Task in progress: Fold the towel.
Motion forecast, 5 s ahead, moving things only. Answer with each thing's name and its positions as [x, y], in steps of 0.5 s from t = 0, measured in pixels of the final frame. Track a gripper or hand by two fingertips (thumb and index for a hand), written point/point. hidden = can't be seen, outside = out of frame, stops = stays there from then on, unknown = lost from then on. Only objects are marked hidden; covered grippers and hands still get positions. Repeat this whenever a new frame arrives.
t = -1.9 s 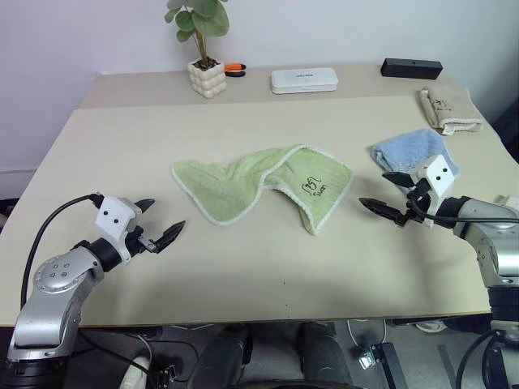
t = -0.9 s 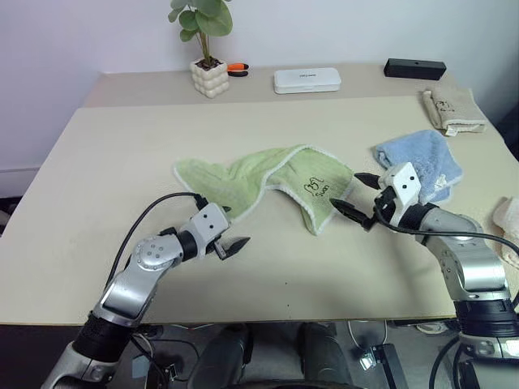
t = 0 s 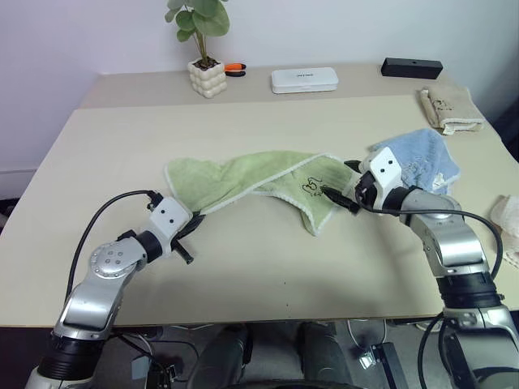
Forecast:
green towel with white trim: [261, 183] [256, 188] [247, 123] [234, 64] [236, 140] [239, 216] [241, 213] [241, 212] [239, 212] [239, 211] [272, 210]
left gripper: [201, 211]/[206, 214] [189, 219]/[195, 222] [140, 113]/[147, 116] [91, 28]/[101, 29] [106, 119]/[114, 122] [121, 211]/[127, 215] [138, 196]/[145, 198] [180, 197]/[193, 213] [244, 207]/[261, 239] [266, 213]/[284, 250] [261, 217]/[280, 252]
right gripper: [343, 162]/[319, 187] [337, 169]/[333, 172] [363, 79]/[358, 83] [381, 7]/[374, 15] [367, 100]/[361, 108] [353, 193]/[348, 200] [341, 186]/[337, 193] [343, 203]/[332, 212] [348, 235]/[329, 239] [342, 224]/[331, 222] [375, 203]/[372, 198]

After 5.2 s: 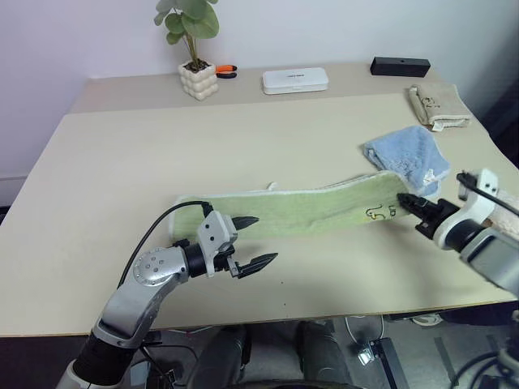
green towel with white trim: [294, 210] [282, 210] [269, 212] [258, 214] [257, 215] [260, 215] [247, 212] [227, 205] [228, 208] [232, 212] [231, 213]
left gripper: [259, 219]/[278, 253] [257, 218]/[276, 252] [255, 218]/[275, 250] [250, 217]/[271, 248] [209, 230]/[237, 246] [186, 224]/[201, 225] [169, 205]/[171, 202] [188, 183]/[192, 182] [234, 190]/[244, 192] [240, 203]/[251, 206] [223, 206]/[229, 207]
right gripper: [401, 200]/[397, 194] [370, 189]/[366, 186] [338, 187]/[335, 188] [306, 195]/[304, 198] [294, 186]/[284, 208] [278, 183]/[267, 222] [267, 195]/[259, 238] [272, 196]/[262, 239] [281, 199]/[269, 240] [274, 204]/[265, 232] [258, 206]/[254, 217]

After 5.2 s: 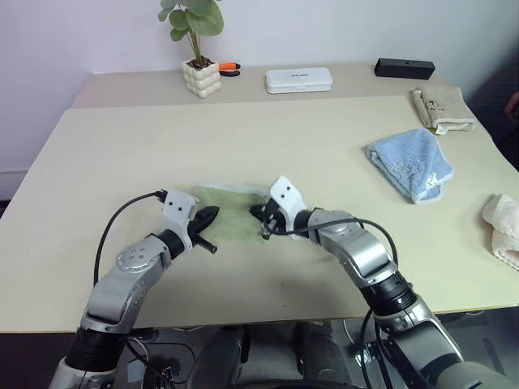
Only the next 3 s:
green towel with white trim: [231, 214] [227, 214] [226, 214] [232, 214] [223, 214] [141, 211] [59, 208]
left gripper: [216, 207]/[220, 207] [199, 202]/[203, 204] [176, 195]/[183, 197] [199, 208]/[204, 207] [202, 220]/[204, 218] [116, 221]/[117, 218] [31, 223]/[31, 219]
right gripper: [251, 207]/[249, 211] [273, 192]/[259, 208] [282, 195]/[260, 211] [275, 191]/[254, 214] [269, 186]/[250, 216] [269, 190]/[252, 221] [270, 193]/[253, 225]
human hand: [513, 116]/[507, 116] [508, 112]/[500, 114] [508, 111]/[500, 114] [509, 112]/[501, 115] [508, 112]/[500, 115] [504, 112]/[496, 115] [500, 112]/[491, 115]

